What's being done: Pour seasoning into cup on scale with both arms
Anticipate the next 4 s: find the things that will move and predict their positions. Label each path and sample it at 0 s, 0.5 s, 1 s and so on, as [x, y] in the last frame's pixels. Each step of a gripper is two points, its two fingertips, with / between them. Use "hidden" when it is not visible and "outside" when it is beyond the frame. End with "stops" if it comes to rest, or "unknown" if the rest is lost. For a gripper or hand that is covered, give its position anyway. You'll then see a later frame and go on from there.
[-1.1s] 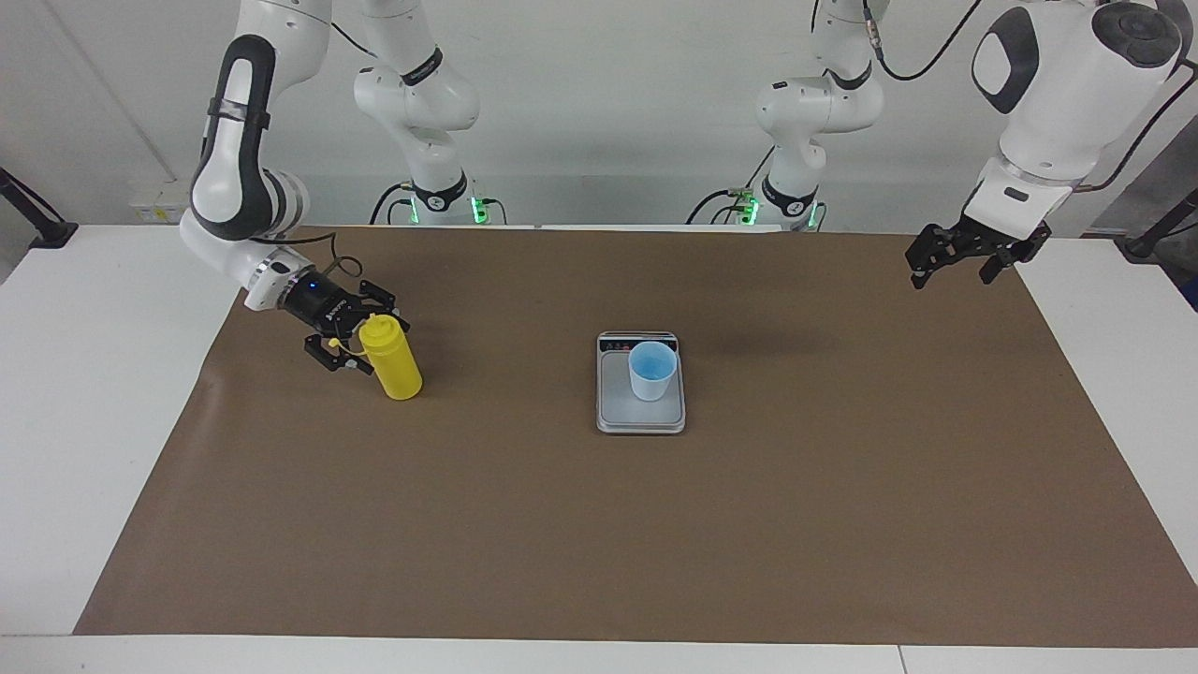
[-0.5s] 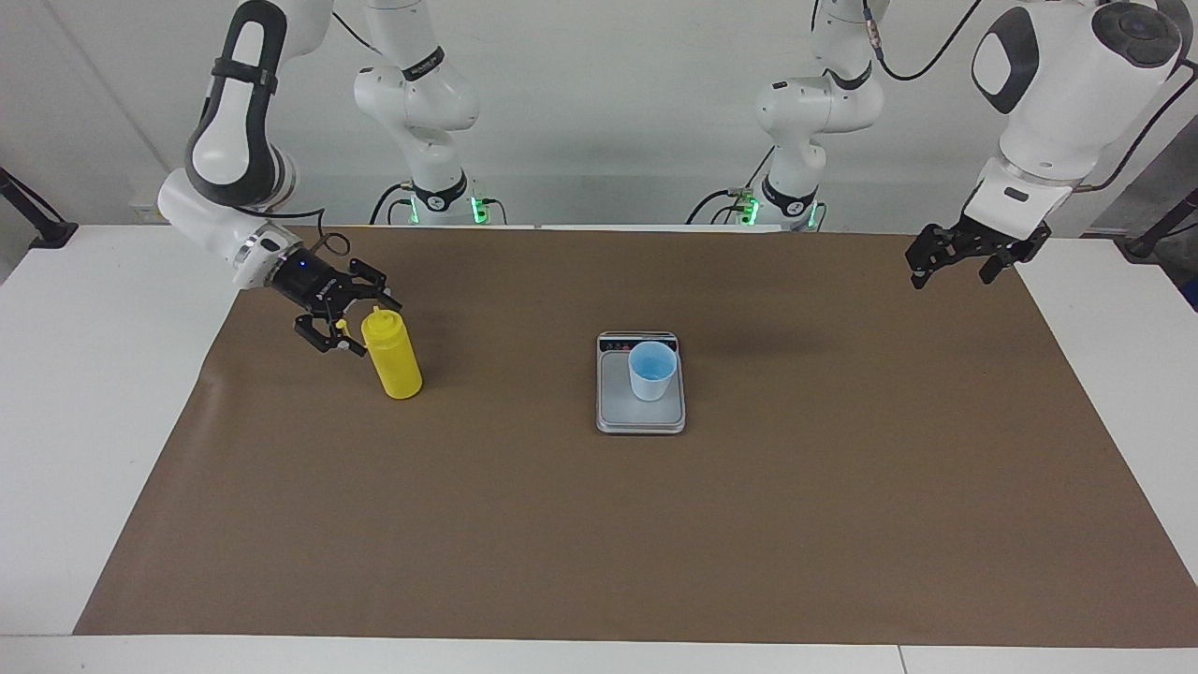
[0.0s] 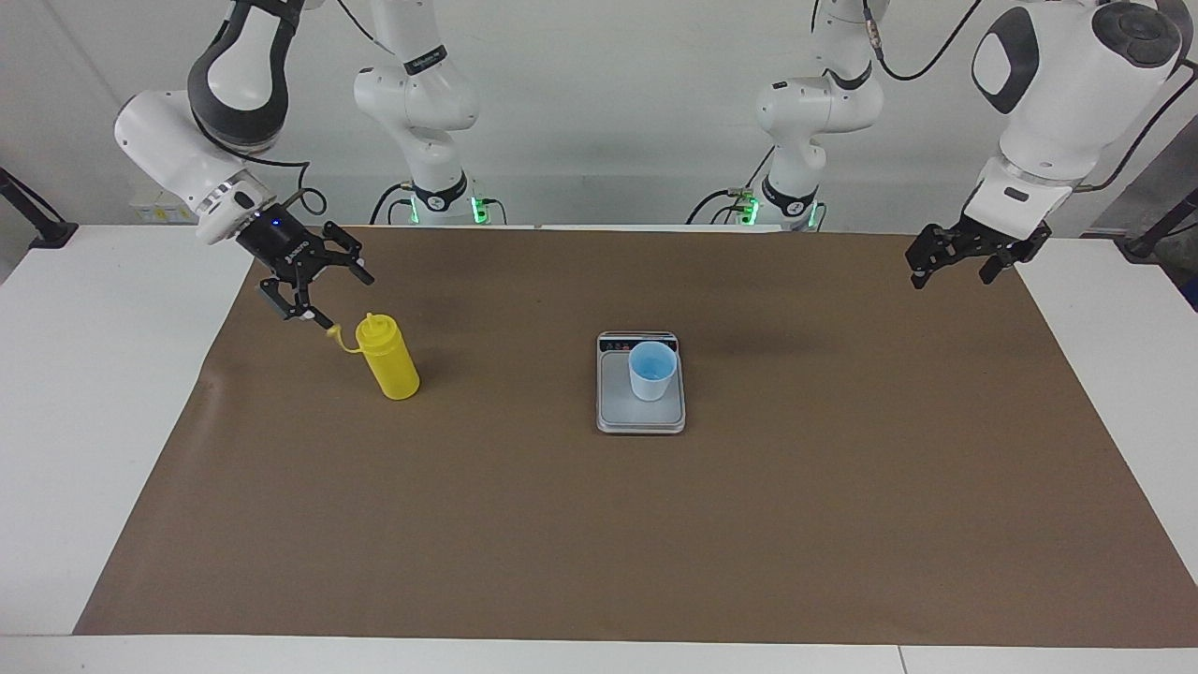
robot's right gripper: [333, 326]/[371, 285] [320, 316]/[362, 276] [295, 313]/[349, 280] [288, 300]/[354, 289] [281, 278]/[353, 278] [302, 256]/[372, 262] [310, 246]/[378, 250] [311, 238]/[378, 243] [299, 234]/[364, 241]

